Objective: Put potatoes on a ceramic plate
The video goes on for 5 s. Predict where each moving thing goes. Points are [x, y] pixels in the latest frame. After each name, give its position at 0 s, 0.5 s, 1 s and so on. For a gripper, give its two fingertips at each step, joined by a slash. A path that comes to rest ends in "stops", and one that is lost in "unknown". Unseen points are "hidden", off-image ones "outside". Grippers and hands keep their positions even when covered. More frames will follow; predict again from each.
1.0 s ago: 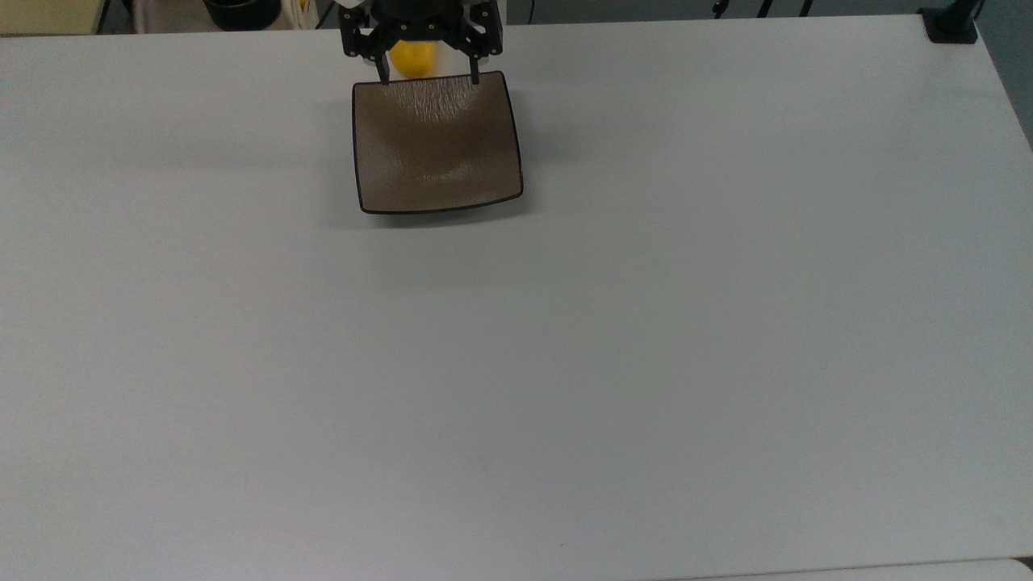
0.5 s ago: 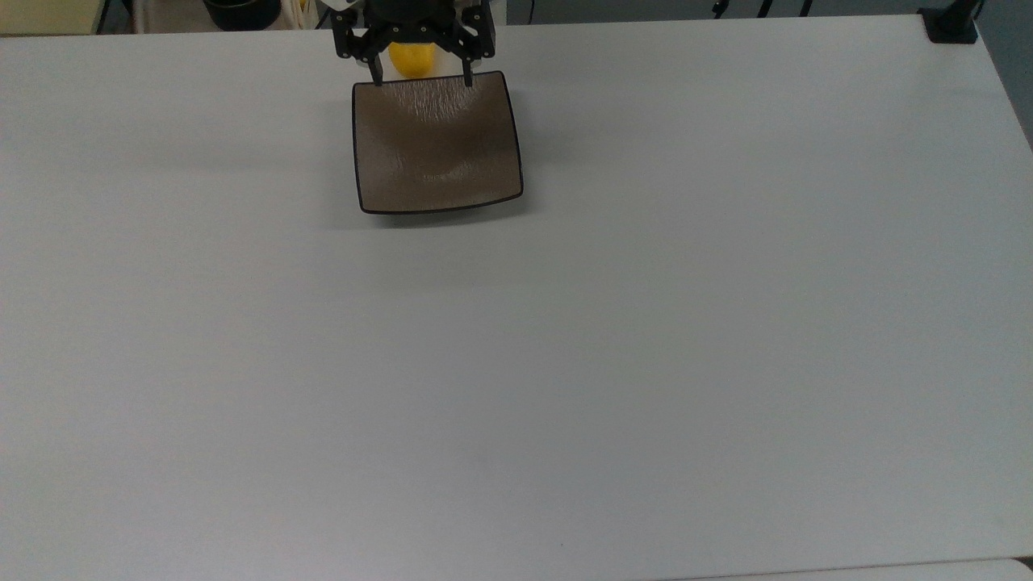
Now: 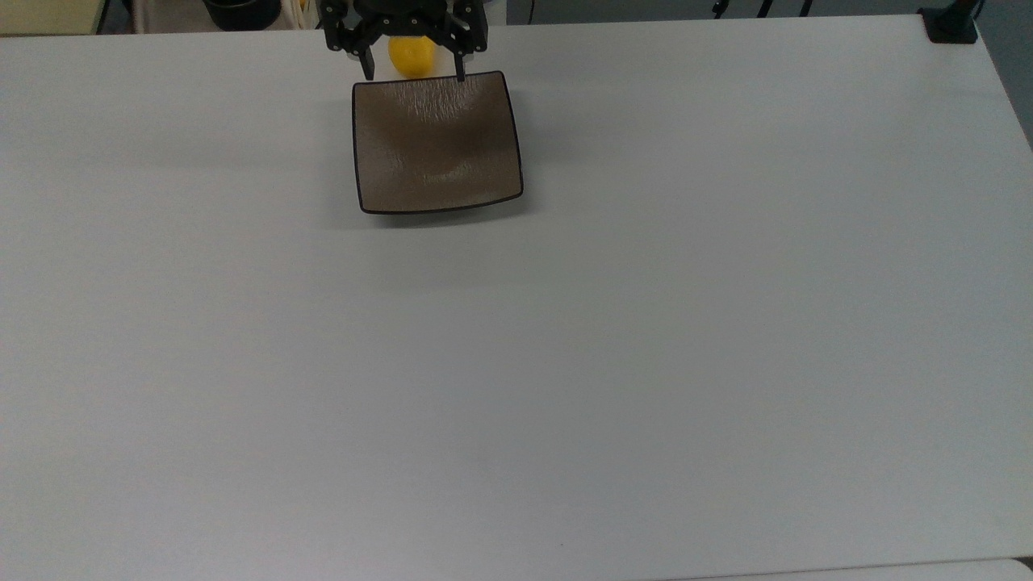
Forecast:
gripper: [375, 74]/[457, 75] [376, 25]/[456, 24] [393, 3]/outside [386, 1]/outside [390, 27]/[452, 21] [386, 34]/[447, 29] [385, 46]/[444, 40] [385, 50]/[442, 45] [389, 52]/[429, 48] [382, 39]/[425, 34] [372, 36]/[419, 32]

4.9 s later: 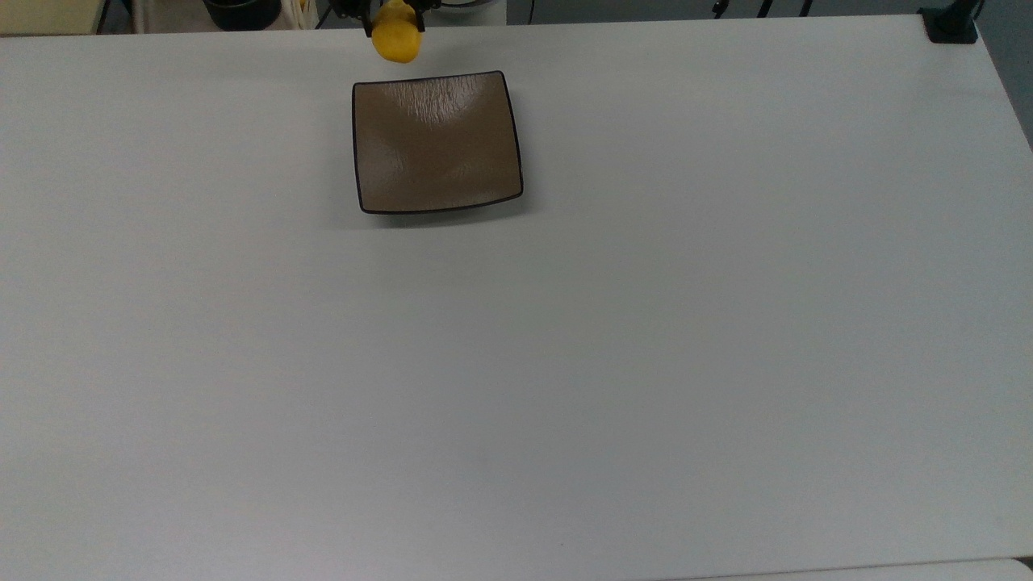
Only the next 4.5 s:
yellow potato: [395, 31] [397, 60] [428, 132] [428, 145] [430, 145] [441, 147] stops
gripper: [373, 35]/[419, 30] [373, 61]/[419, 56] [370, 88]/[429, 85] [362, 88]/[431, 85] [351, 63]/[427, 61] [352, 83]/[433, 85] [389, 85]/[470, 84] [407, 91]/[487, 93] [409, 102]/[487, 105] [408, 100]/[486, 104]

